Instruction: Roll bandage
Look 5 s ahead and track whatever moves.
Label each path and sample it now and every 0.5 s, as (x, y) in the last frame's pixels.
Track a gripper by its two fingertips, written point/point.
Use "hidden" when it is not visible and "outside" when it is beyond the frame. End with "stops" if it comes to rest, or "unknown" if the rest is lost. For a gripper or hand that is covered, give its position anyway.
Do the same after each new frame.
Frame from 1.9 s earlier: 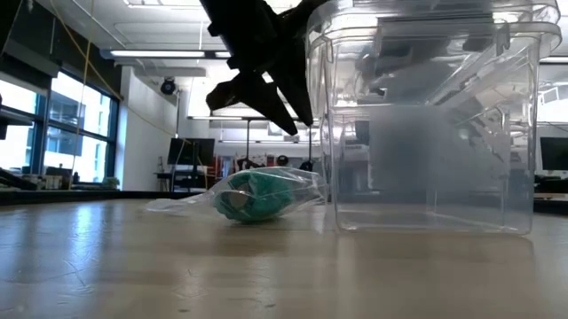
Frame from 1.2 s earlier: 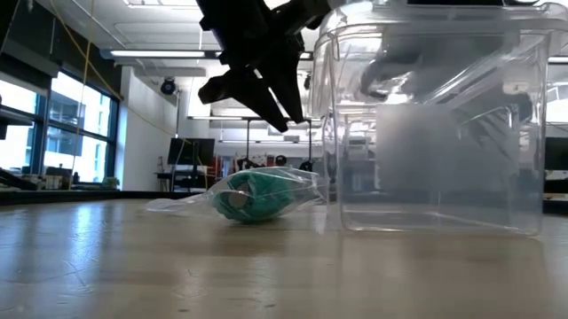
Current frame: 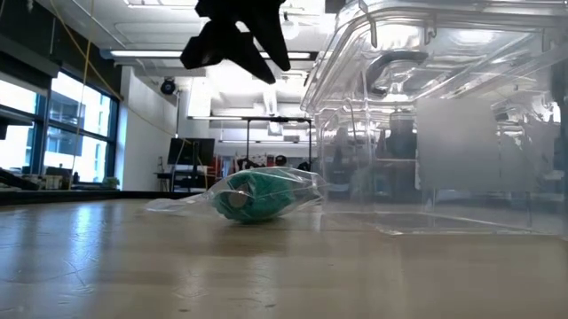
green bandage in plastic bag: (248, 196) (248, 196) (248, 196) (217, 197) (211, 196) (224, 195) (236, 195) (244, 195) (243, 193) (327, 74) (403, 18)
clear plastic bin: (446, 128) (441, 126) (434, 125) (435, 125) (438, 125) (440, 125) stops
clear plastic lid with handle: (426, 51) (417, 49) (356, 58) (230, 140) (220, 168) (239, 177) (258, 185) (266, 188) (264, 191) (259, 200) (256, 206)
left gripper: (272, 83)/(288, 71) (275, 97)/(290, 87) (246, 82)/(260, 72) (212, 79)/(226, 69) (168, 95)/(182, 74) (153, 125)/(171, 113) (138, 154)/(161, 152) (154, 197)/(177, 187) (186, 198)/(191, 194) outside outside
right gripper: (405, 91)/(399, 83) (425, 96)/(418, 87) (413, 93)/(408, 86) (434, 83)/(429, 77) (444, 71)/(438, 66) (445, 61)/(438, 56) (445, 52)/(438, 45) (446, 47)/(438, 41) (453, 18)/(443, 14) outside outside

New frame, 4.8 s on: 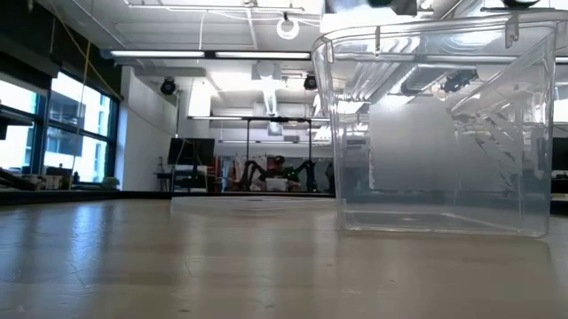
green bandage in plastic bag: (377, 3) (402, 58) (422, 145) (401, 180) (394, 185) stops
clear plastic lid with handle: (256, 206) (256, 206) (256, 206) (256, 206) (256, 206) (256, 206) (256, 206) (235, 205) (219, 205) stops
left gripper: outside (383, 7)/(390, 4) (378, 30)/(398, 16) (371, 79)/(389, 62) (273, 107)/(284, 101) (247, 170)/(258, 166) (242, 197)/(253, 196) (228, 200)/(236, 199) (225, 176)/(229, 175) (227, 163)/(232, 162) (222, 199)/(226, 197)

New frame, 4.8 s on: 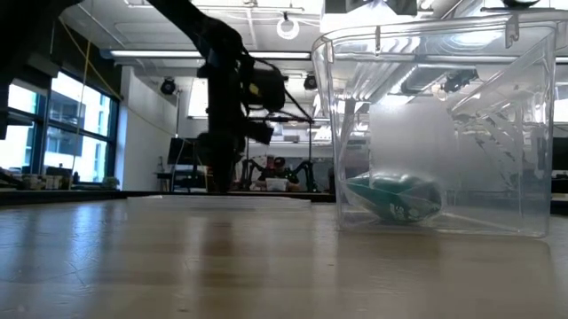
green bandage in plastic bag: (391, 188) (391, 188) (391, 188) (391, 188) (391, 188) (391, 188) (416, 189) (454, 191) stops
clear plastic bin: (443, 126) (443, 126) (443, 126) (443, 126) (443, 126) (443, 126) (453, 127) (469, 128) stops
clear plastic lid with handle: (218, 205) (229, 205) (239, 206) (211, 207) (153, 210) (126, 212) (126, 212) (126, 212) (129, 212) (156, 216) (212, 221)
left gripper: (219, 198)/(224, 196) (231, 189)/(235, 187) (225, 178)/(229, 176) (158, 189)/(164, 187) (98, 184)/(105, 181) (90, 176)/(96, 174) (82, 188)/(89, 185) (94, 177)/(100, 174) (101, 183)/(108, 181) (94, 200)/(101, 198) (106, 194)/(112, 191)
right gripper: outside outside outside outside (237, 73)/(229, 49) (215, 135)/(207, 121) (298, 150)/(302, 139) (279, 108)/(283, 94) (177, 138)/(160, 133) (208, 193)/(197, 190) (231, 170)/(218, 168)

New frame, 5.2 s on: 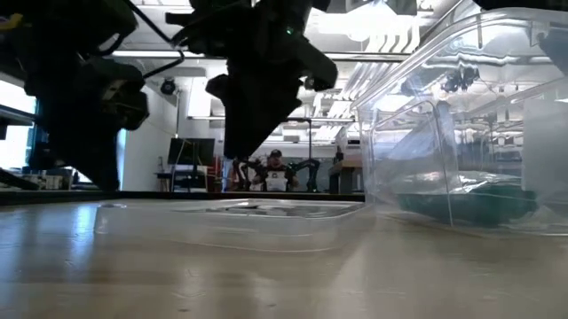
clear plastic lid with handle: (234, 223) (234, 223) (246, 221) (255, 219) (257, 219) (235, 219) (208, 215) (199, 203) (195, 205) (191, 213) (190, 213)
left gripper: (110, 192)/(117, 189) (134, 208)/(144, 202) (133, 215)/(146, 208) (132, 215)/(146, 208) (133, 216)/(146, 208) (122, 217)/(137, 210) (97, 219)/(113, 214) (81, 222)/(96, 220) (75, 224)/(90, 222) (71, 223)/(85, 221) (67, 220)/(80, 217)
right gripper: (240, 160)/(226, 159) (233, 195)/(220, 186) (230, 182)/(222, 175) (249, 192)/(238, 187) (257, 209)/(242, 202) (237, 209)/(224, 199) (216, 205)/(202, 191) (199, 194)/(190, 183) (193, 184)/(186, 178) (190, 183)/(180, 175) (180, 192)/(163, 176)

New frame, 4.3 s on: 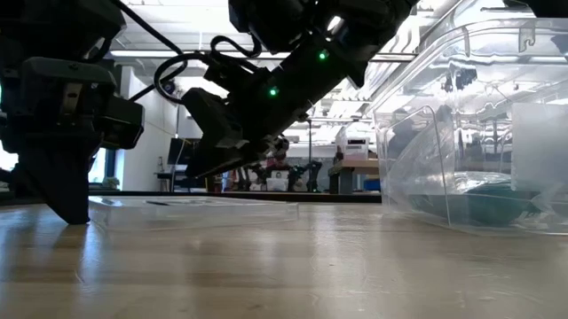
clear plastic lid with handle: (192, 213) (191, 213) (190, 213) (188, 213) (185, 213) (186, 215) (186, 215) (177, 215) (235, 224) (233, 226) (220, 226)
left gripper: (72, 224)/(87, 222) (68, 221)/(82, 219) (65, 219)/(77, 215) (64, 217)/(75, 213) (63, 218)/(75, 214) (56, 217)/(65, 212) (24, 207)/(34, 204) (9, 209)/(20, 206) (21, 208)/(32, 205) (94, 194)/(105, 188) (91, 208)/(108, 201)
right gripper: (193, 179)/(186, 175) (184, 189)/(170, 176) (174, 198)/(153, 177) (162, 204)/(135, 178) (147, 202)/(117, 171) (134, 189)/(110, 143) (178, 201)/(146, 175) (175, 205)/(144, 182) (207, 206)/(174, 184) (209, 209)/(164, 178) (197, 211)/(148, 189)

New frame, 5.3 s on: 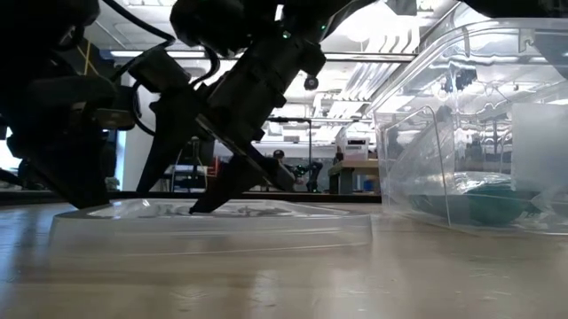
clear plastic lid with handle: (211, 226) (207, 225) (203, 225) (200, 225) (155, 232) (122, 236) (92, 234) (75, 233) (68, 229) stops
left gripper: (90, 216)/(109, 209) (77, 218)/(95, 211) (67, 219)/(84, 212) (67, 219)/(84, 212) (59, 216)/(77, 211) (34, 216)/(53, 211) (11, 216)/(29, 210) (2, 213)/(17, 206) outside outside outside
right gripper: (190, 212)/(138, 195) (192, 209)/(142, 184) (195, 207)/(146, 177) (196, 210)/(142, 188) (156, 213)/(96, 186) (106, 212)/(60, 178) (75, 206)/(23, 163) (57, 197)/(0, 151) (41, 186)/(0, 138) (39, 183)/(0, 131) (40, 193)/(0, 143)

